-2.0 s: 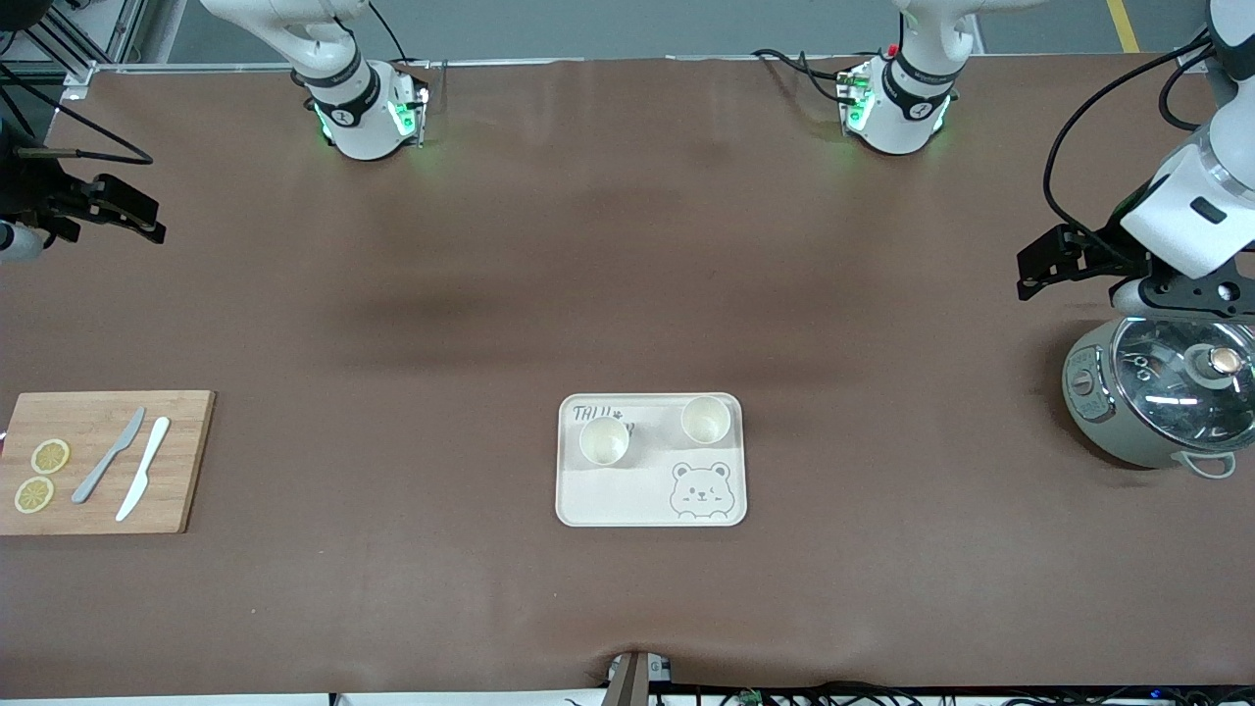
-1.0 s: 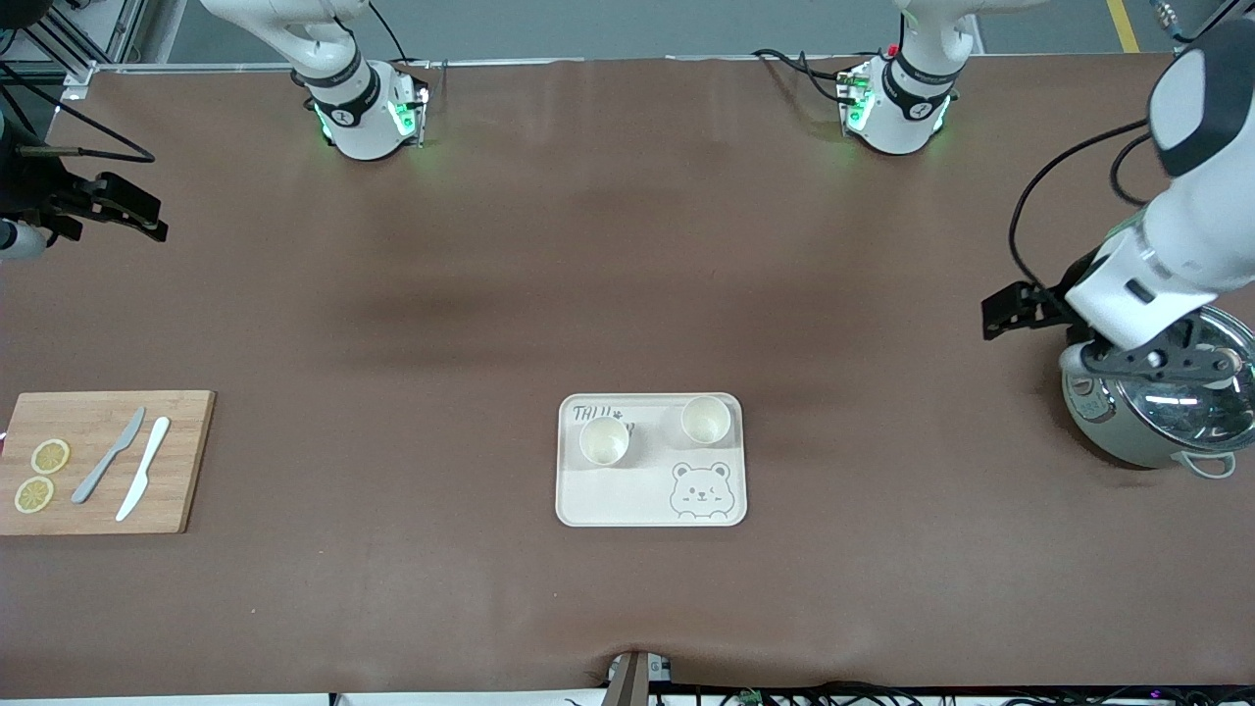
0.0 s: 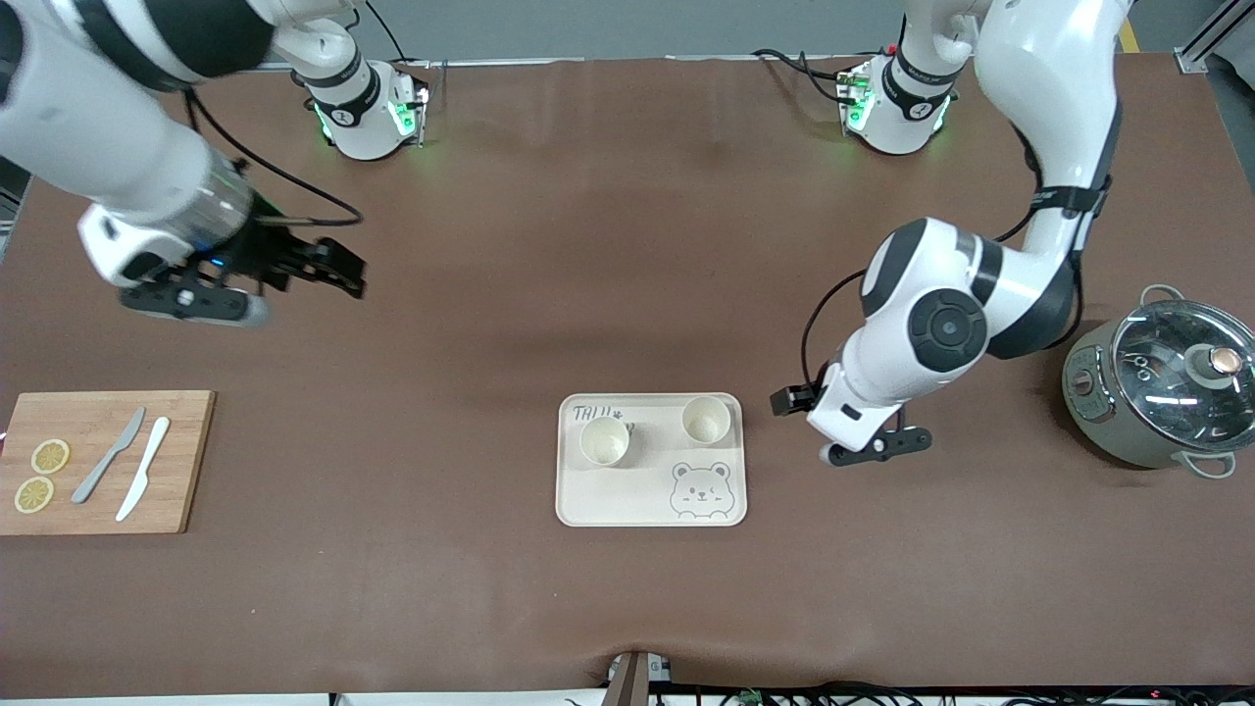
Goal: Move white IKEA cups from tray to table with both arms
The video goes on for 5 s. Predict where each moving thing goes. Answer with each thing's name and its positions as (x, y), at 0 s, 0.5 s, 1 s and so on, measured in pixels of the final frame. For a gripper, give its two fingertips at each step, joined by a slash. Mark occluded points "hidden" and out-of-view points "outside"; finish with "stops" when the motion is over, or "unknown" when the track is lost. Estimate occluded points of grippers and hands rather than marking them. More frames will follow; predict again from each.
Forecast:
white cup: (604, 441) (604, 441) (604, 441) (604, 441) (604, 441) (604, 441) (604, 441) (604, 441) (600, 432) (522, 415) (413, 398)
robot's left gripper: (786, 408)/(845, 397) (751, 430)/(806, 418) (709, 439)/(760, 426) (704, 440)/(757, 430) (693, 432)/(746, 422) (695, 428)/(748, 418) (697, 426)/(749, 416) (699, 421)/(751, 413) (712, 425)/(753, 419) (718, 426)/(730, 424) (713, 422)/(715, 421)
robot's right gripper: (286, 283)/(356, 289) (446, 343)/(509, 353) (514, 386)/(573, 398) (536, 427)/(591, 436) (554, 427)/(607, 436) (558, 429)/(609, 436) (566, 432)/(606, 438) (585, 437)/(587, 437) (587, 438)/(589, 438) (517, 414)/(519, 414) (386, 398)/(388, 398)

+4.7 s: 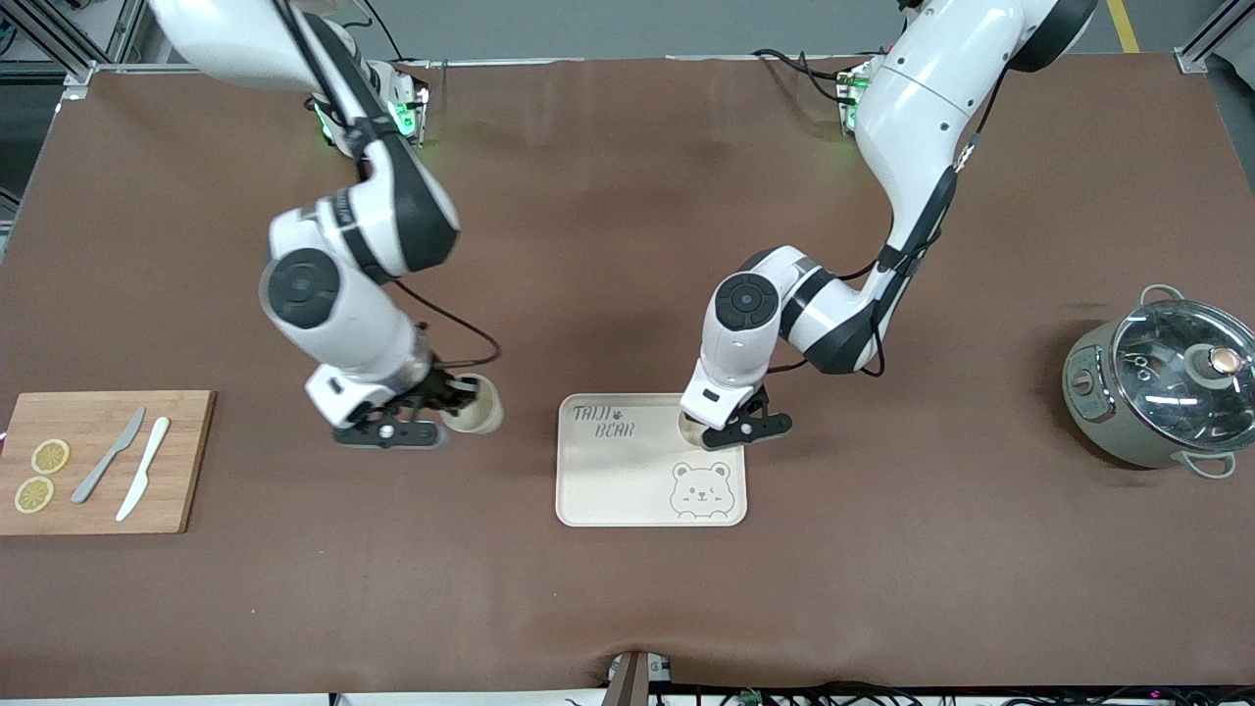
white cup: (473, 406) (375, 393) (322, 393) (319, 405) (325, 413) stops
white cup: (706, 420) (706, 418) (753, 402) (865, 377) (942, 378) (957, 383) (946, 377) (944, 374) (951, 379) stops
robot's left gripper: (718, 425)/(720, 424) (713, 422)/(715, 422) (754, 412)/(755, 412) (889, 374)/(891, 374) (971, 377)/(973, 377) (976, 396)/(978, 396) (964, 384)/(966, 384) (956, 376)/(958, 376) (971, 384)/(973, 384) stops
robot's right gripper: (451, 409)/(453, 409) (351, 395)/(354, 395) (293, 404)/(295, 403) (300, 419)/(301, 418) (309, 427)/(311, 426) (313, 432)/(315, 431) (295, 444)/(327, 425) (262, 448)/(312, 416) (204, 395)/(264, 370) (133, 293)/(208, 280) (70, 184)/(156, 177)

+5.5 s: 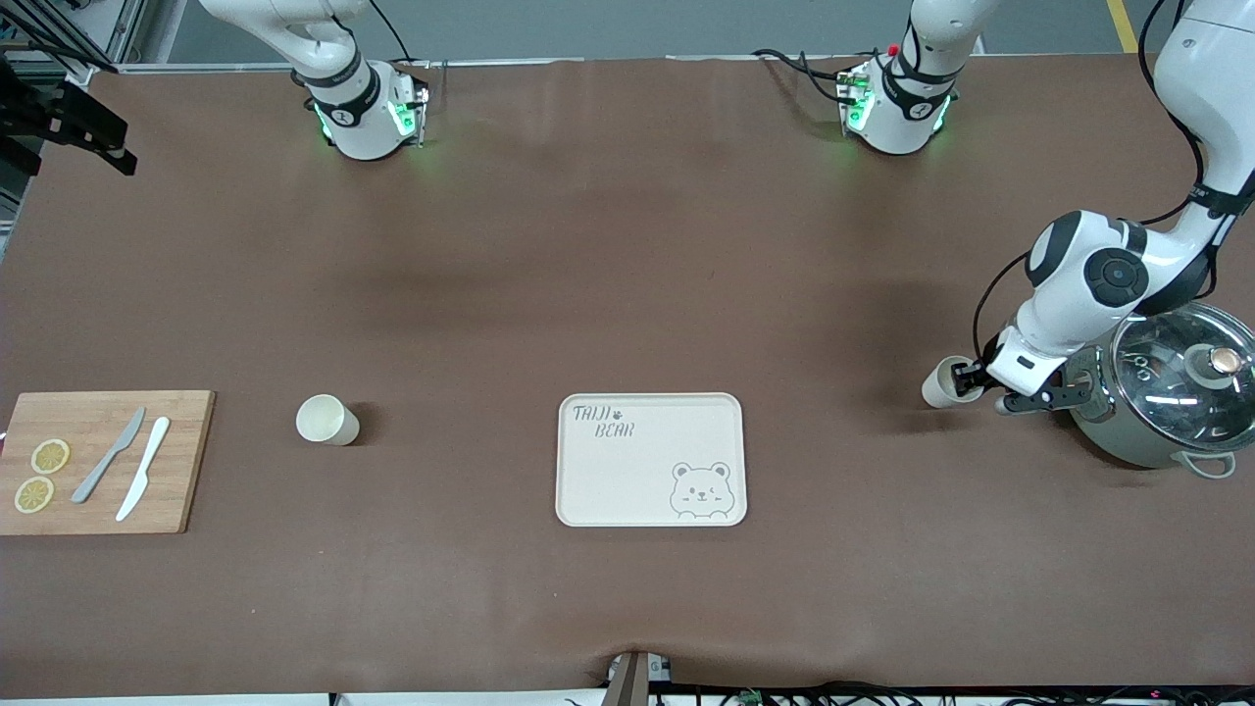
robot's left gripper: (961, 392)/(978, 390) (958, 394)/(982, 390) (951, 394)/(994, 386) (951, 393)/(1000, 384) (960, 382)/(1010, 373) (966, 379)/(1019, 370) (1011, 382)/(1073, 372) (1071, 383)/(1141, 375) (1100, 380)/(1175, 375) (1109, 379)/(1184, 368) (1096, 359)/(1172, 350)

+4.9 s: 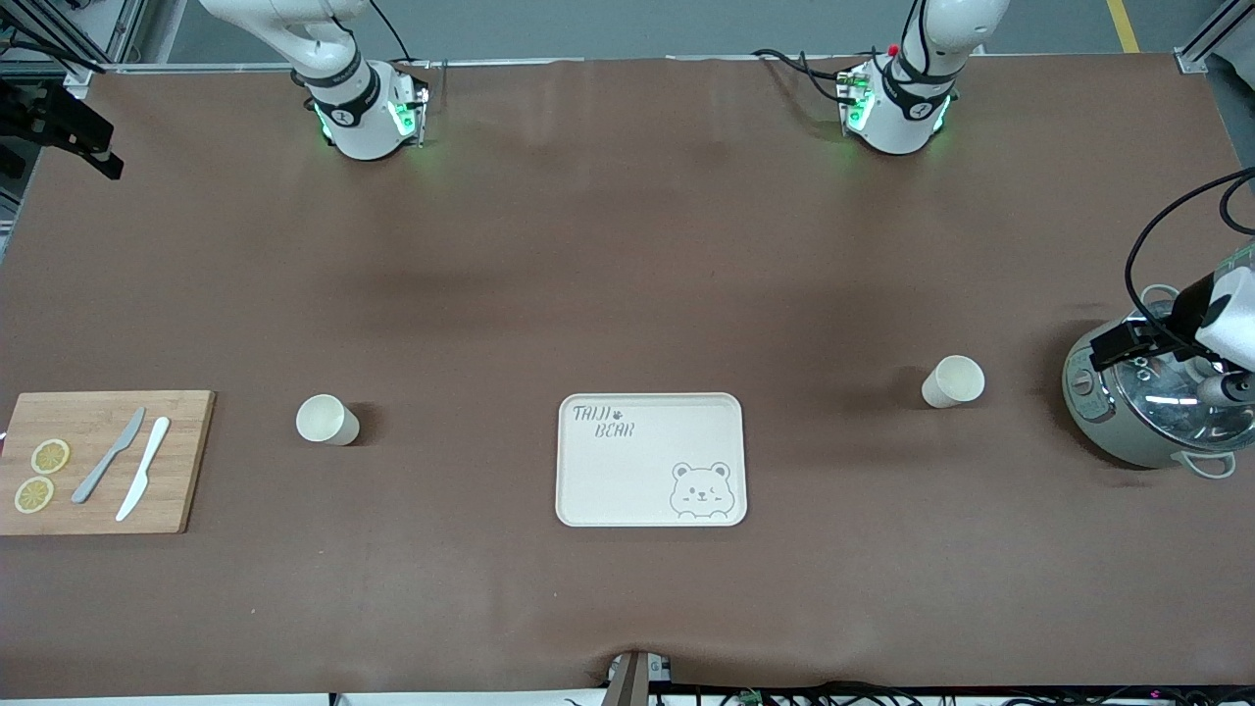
robot's left gripper: (1098, 364)/(1174, 354) (1096, 350)/(1173, 340) (1092, 352)/(1169, 343) (1062, 361)/(1141, 352) (1108, 330)/(1190, 323) (1117, 316)/(1201, 310) (1117, 303)/(1202, 298) (1095, 301)/(1181, 299) (1073, 298)/(1153, 300) stops

